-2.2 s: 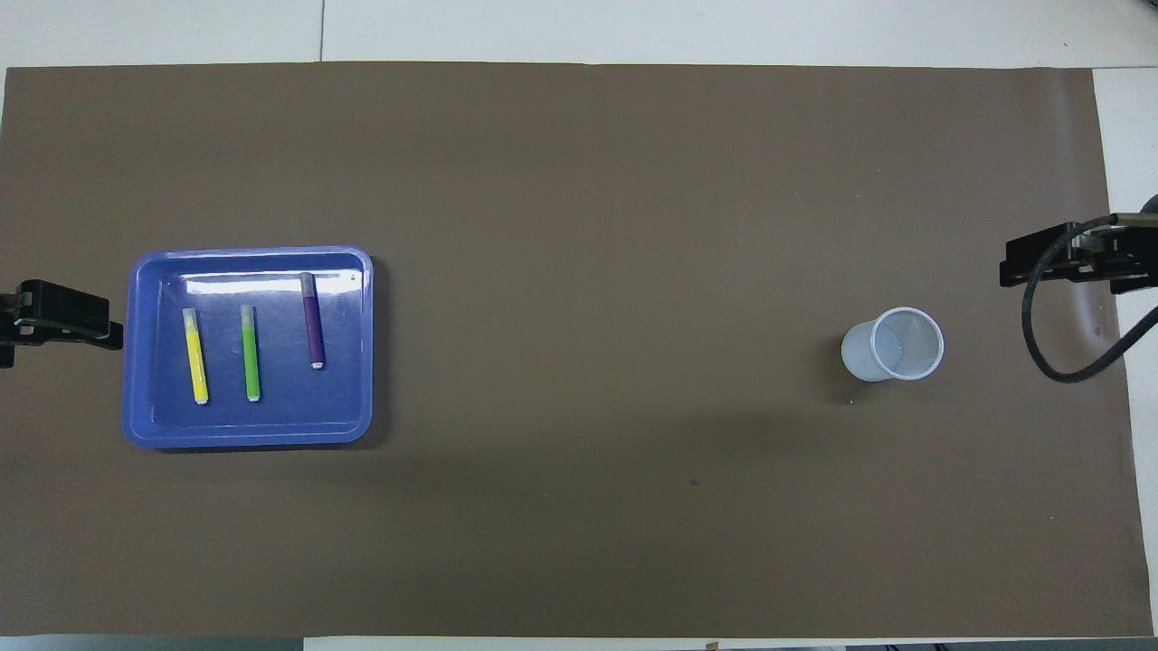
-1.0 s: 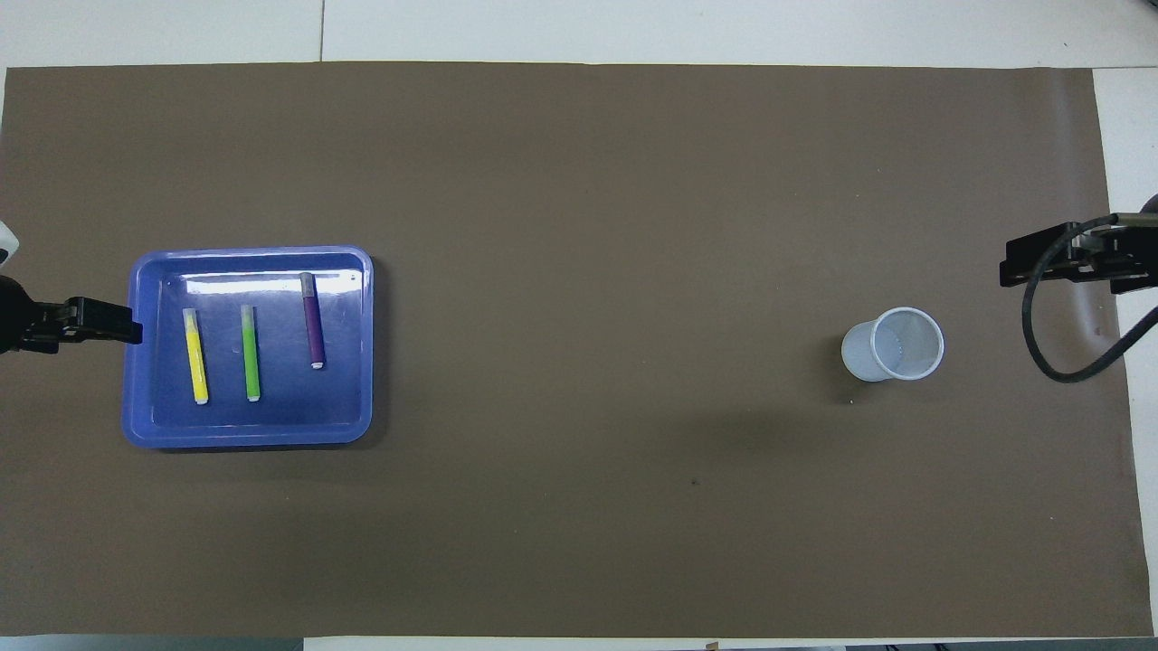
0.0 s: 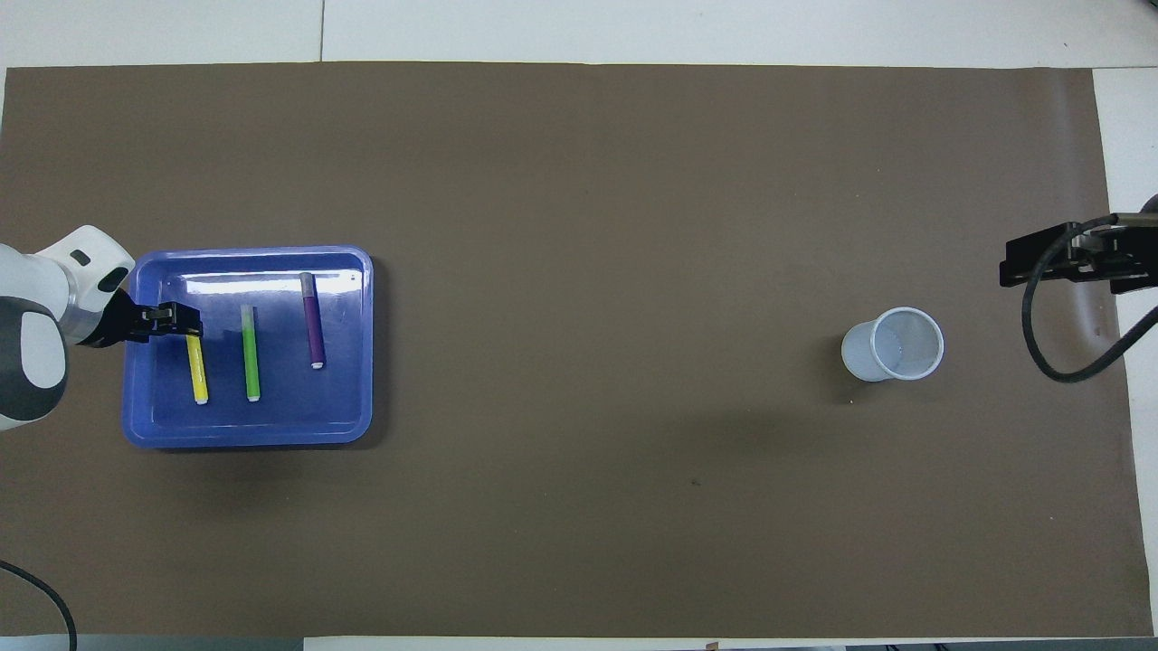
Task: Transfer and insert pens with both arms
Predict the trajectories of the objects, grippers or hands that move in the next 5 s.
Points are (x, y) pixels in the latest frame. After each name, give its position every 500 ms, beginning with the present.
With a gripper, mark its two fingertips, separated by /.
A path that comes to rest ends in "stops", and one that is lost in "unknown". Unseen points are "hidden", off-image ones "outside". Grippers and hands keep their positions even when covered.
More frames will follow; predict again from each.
yellow pen: (195, 356) (195, 356) (194, 357) (188, 358) (185, 356) (176, 342) (209, 309) (295, 283) (392, 294) (480, 310) (532, 333)
robot's left gripper: (194, 326)/(142, 333) (198, 333)/(154, 339) (203, 345)/(167, 351) (191, 347)/(179, 349) (188, 344)/(176, 346) (161, 327)/(148, 330) (209, 289)/(197, 297) (291, 266)/(285, 283) (395, 258)/(395, 278) (481, 304)/(482, 325) (535, 335)/(540, 355)
robot's right gripper: (1113, 282)/(1009, 275) (1113, 282)/(1009, 275) (1115, 282)/(1011, 275) (1117, 282)/(1013, 275) (1117, 282)/(1013, 275) (1119, 282)/(1015, 275) (1120, 282)/(1016, 275) (1118, 282)/(1014, 275) (1022, 277)/(937, 265) (876, 262)/(802, 228) (751, 302)/(667, 264)

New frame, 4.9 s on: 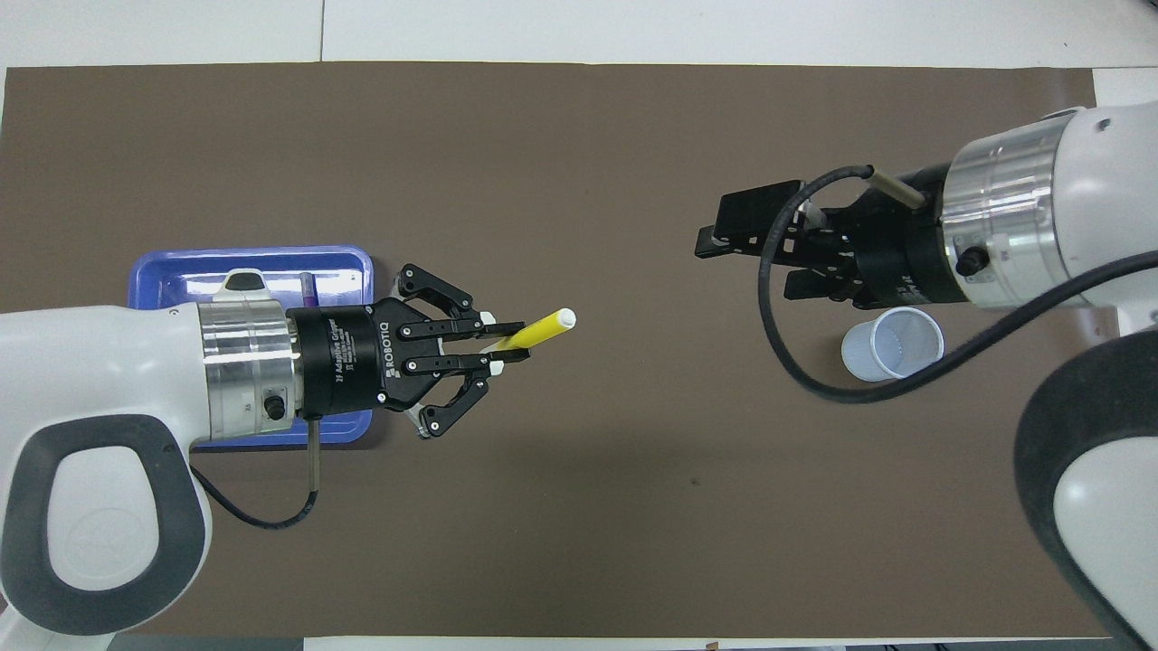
yellow pen: (530, 335) (544, 327) (540, 325) (539, 325) (539, 324) (538, 323) (556, 320) (645, 302) (792, 287) (903, 302) (935, 317)
robot's left gripper: (531, 335)/(535, 354) (533, 323)/(539, 342) (531, 319)/(537, 338) (530, 318)/(537, 336) (529, 316)/(536, 334) (530, 316)/(537, 334) (519, 299)/(536, 339) (487, 271)/(528, 362) (443, 264)/(482, 352) (386, 294)/(402, 385) (283, 308)/(282, 397)
robot's right gripper: (767, 295)/(685, 256) (677, 328)/(585, 300) (651, 323)/(554, 303) (615, 305)/(531, 297) (607, 290)/(538, 284) (576, 289)/(557, 288) (582, 287)/(563, 286) (671, 259)/(653, 260) (825, 252)/(808, 254) (941, 271)/(924, 273) (971, 293)/(956, 297)

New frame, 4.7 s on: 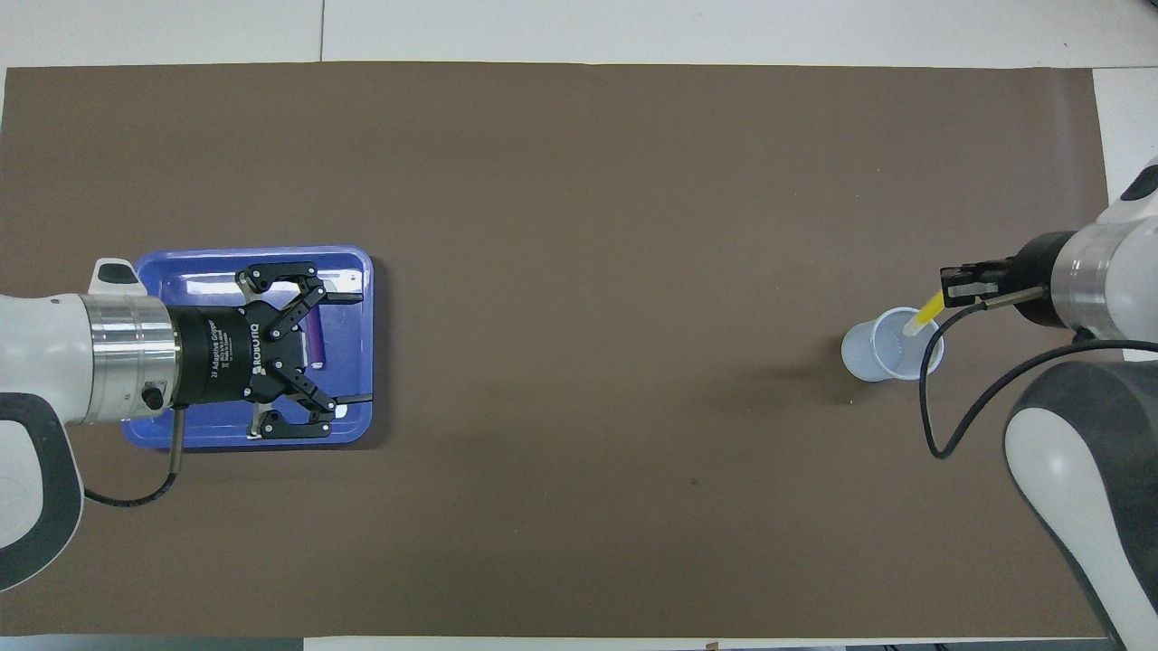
yellow pen: (934, 306) (936, 326) (924, 332) (907, 331) (899, 333) (895, 336) stops
green pen: hidden (250, 353) (250, 353) (250, 353) (250, 353) (250, 353) (250, 353) (251, 352) (245, 348) (218, 333) (228, 320)
robot's left gripper: (347, 301)/(356, 392) (254, 315)/(240, 402) (205, 332)/(158, 395) (226, 325)/(164, 352) (263, 339)/(207, 349) (276, 349)/(225, 354) (266, 348)/(237, 351) (256, 348)/(245, 349) (249, 341)/(238, 342) (222, 329)/(211, 331) (220, 298)/(209, 303)
robot's right gripper: (965, 277)/(950, 281) (969, 303)/(954, 306) (951, 307)/(937, 310) (933, 305)/(920, 308) (972, 305)/(917, 310) (1022, 294)/(943, 297) (1079, 286)/(988, 285) (1099, 273)/(1000, 270) (1084, 283)/(985, 281) (1084, 283)/(984, 281) (1093, 278)/(993, 275)

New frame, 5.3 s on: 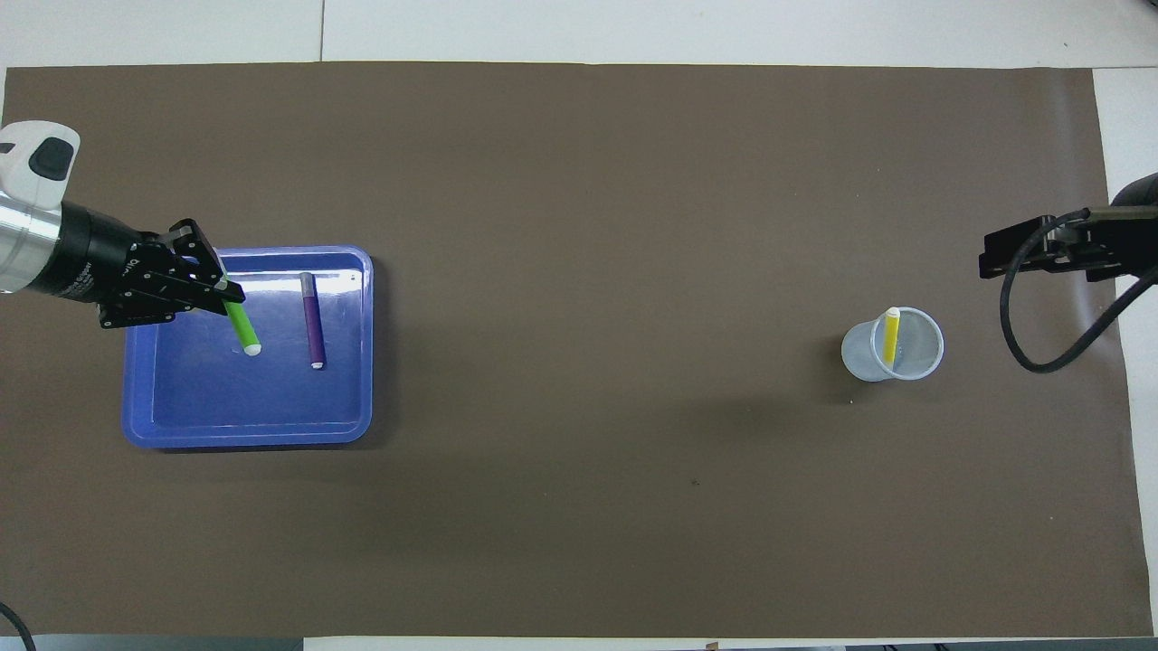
green pen: (235, 311) (323, 304) (401, 323) (519, 343) (569, 357) (569, 356) (566, 354) (566, 354) (581, 346) (671, 301) (805, 293)
robot's left gripper: (247, 291)/(237, 301) (326, 290)/(321, 307) (398, 311)/(397, 330) (533, 334)/(536, 352) (566, 350)/(571, 368) (563, 346)/(569, 363) (562, 342)/(568, 360) (562, 342)/(569, 359) (559, 334)/(569, 359) (509, 290)/(551, 383) (356, 223)/(411, 297)
robot's right gripper: (1088, 269)/(988, 267) (1104, 270)/(1004, 265) (1074, 269)/(976, 266) (859, 263)/(781, 235) (723, 301)/(639, 270) (649, 353)/(554, 342) (644, 336)/(564, 333) (603, 331)/(582, 330) (603, 327)/(585, 326) (700, 275)/(683, 274) (827, 271)/(811, 272)

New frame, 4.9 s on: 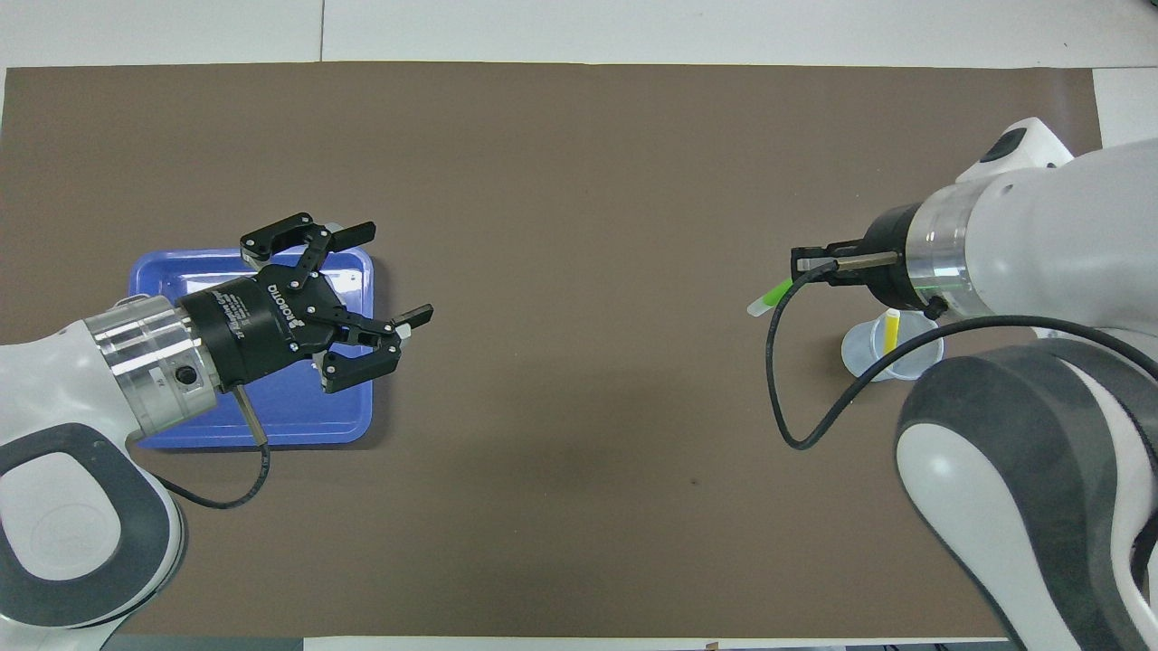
green pen: (785, 289) (882, 311) (924, 327) (923, 333) (910, 334) (899, 335) stops
robot's left gripper: (376, 230)/(429, 306) (322, 216)/(379, 288) (352, 245)/(388, 333) (337, 293)/(330, 374) (315, 323)/(272, 377) (294, 327)/(236, 344) (325, 334)/(275, 340) (329, 335)/(283, 339) (329, 333)/(287, 337) (317, 336)/(305, 337) (315, 336)/(304, 337)
robot's right gripper: (810, 268)/(794, 269) (926, 298)/(911, 301) (959, 312)/(944, 314) (951, 320)/(937, 322) (943, 321)/(927, 323) (991, 299)/(921, 305) (1046, 286)/(962, 287) (1114, 269)/(1016, 269) (1072, 269)/(973, 269) (1090, 268)/(988, 267) (1090, 272)/(987, 268)

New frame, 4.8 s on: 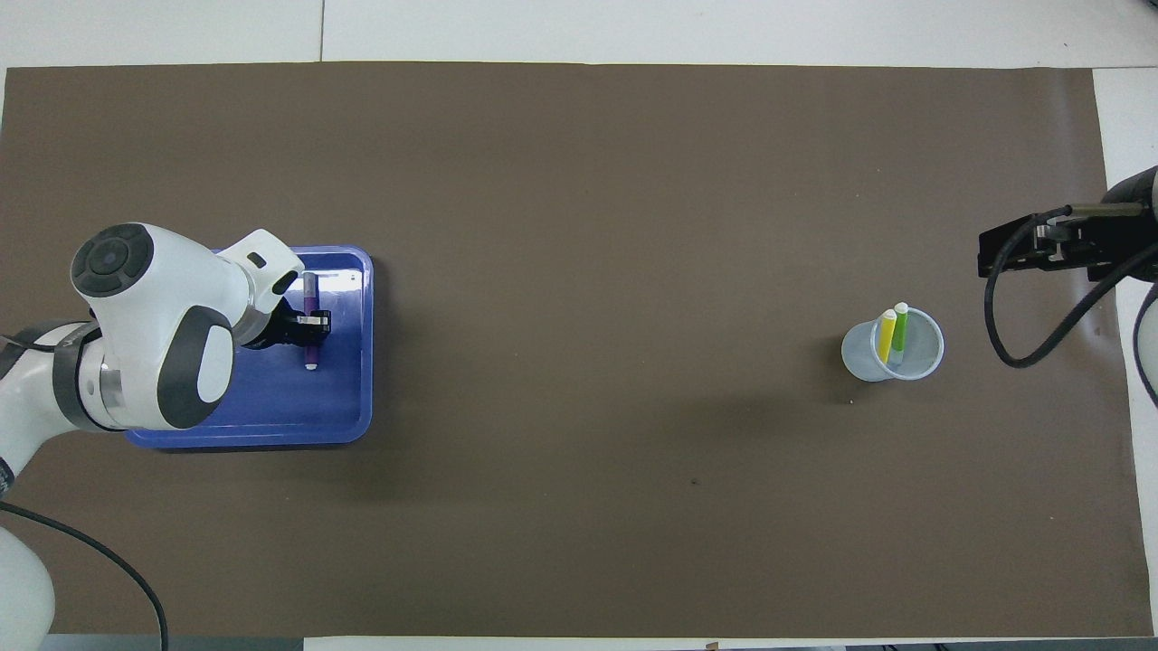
purple pen: (309, 322) (304, 319) (283, 308) (292, 302) (333, 290) (405, 272) (517, 314) (591, 341) (600, 348) stops
robot's left gripper: (316, 336)/(305, 337) (304, 331)/(292, 332) (286, 324)/(274, 325) (306, 305)/(296, 314) (351, 281)/(348, 298) (455, 251)/(458, 269) (573, 313)/(579, 330) (598, 325)/(605, 342) (609, 336)/(617, 353) stops
robot's right gripper: (1090, 269)/(987, 266) (1089, 272)/(986, 269) (1074, 278)/(974, 273) (1076, 281)/(976, 275) (1055, 281)/(957, 277) (896, 269)/(813, 256) (752, 268)/(667, 245) (687, 295)/(599, 279) (641, 316)/(583, 312) (644, 330)/(602, 329) (642, 337)/(600, 337)

